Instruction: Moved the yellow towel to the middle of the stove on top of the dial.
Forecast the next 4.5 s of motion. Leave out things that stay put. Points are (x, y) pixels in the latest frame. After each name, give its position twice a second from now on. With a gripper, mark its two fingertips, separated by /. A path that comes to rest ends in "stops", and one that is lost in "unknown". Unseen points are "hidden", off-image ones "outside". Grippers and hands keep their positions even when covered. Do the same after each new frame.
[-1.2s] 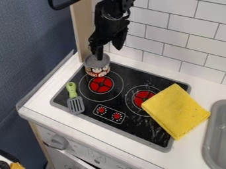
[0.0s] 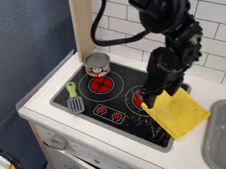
yellow towel: (176, 111) (176, 111) (176, 111) (175, 109) (167, 103) (153, 96) (132, 95) (113, 99) (110, 105) (109, 108)
black robot gripper: (150, 108)/(172, 95) (168, 120)/(190, 107) (169, 117)/(189, 105) (163, 112)/(180, 100) (152, 104)/(168, 93) (137, 96)/(151, 84) (116, 96)/(129, 83) (97, 100)/(110, 86) (93, 105)/(107, 92) (97, 99)/(112, 85)

